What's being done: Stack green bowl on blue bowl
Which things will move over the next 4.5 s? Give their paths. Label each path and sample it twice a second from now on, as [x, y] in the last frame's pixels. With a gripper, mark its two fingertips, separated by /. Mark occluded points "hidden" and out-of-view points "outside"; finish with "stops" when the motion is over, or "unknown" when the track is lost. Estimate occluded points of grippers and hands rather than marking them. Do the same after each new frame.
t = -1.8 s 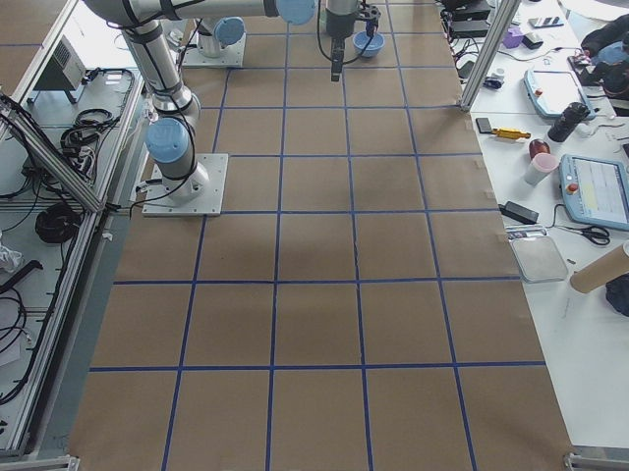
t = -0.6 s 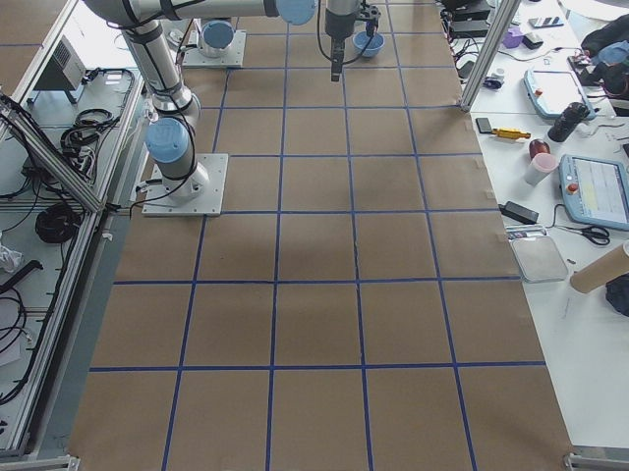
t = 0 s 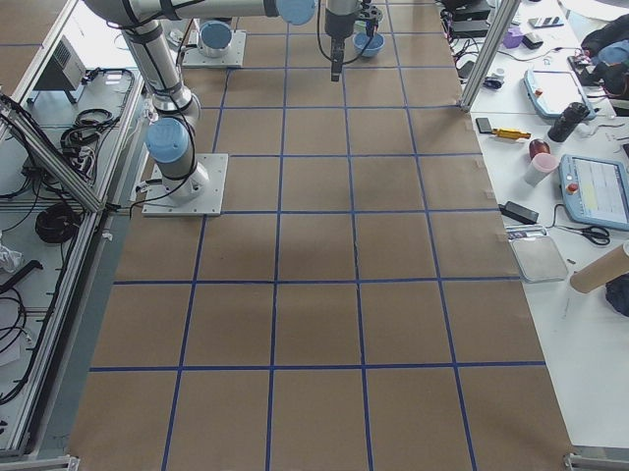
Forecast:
green bowl: [369, 15] [369, 21] [370, 28] [370, 33] [369, 37] stops
right gripper: [368, 10]/[368, 7] [368, 16]/[368, 13] [369, 22]/[369, 19] [369, 27]/[369, 23] [369, 28]/[369, 24] [369, 30]/[369, 25] outside outside outside outside

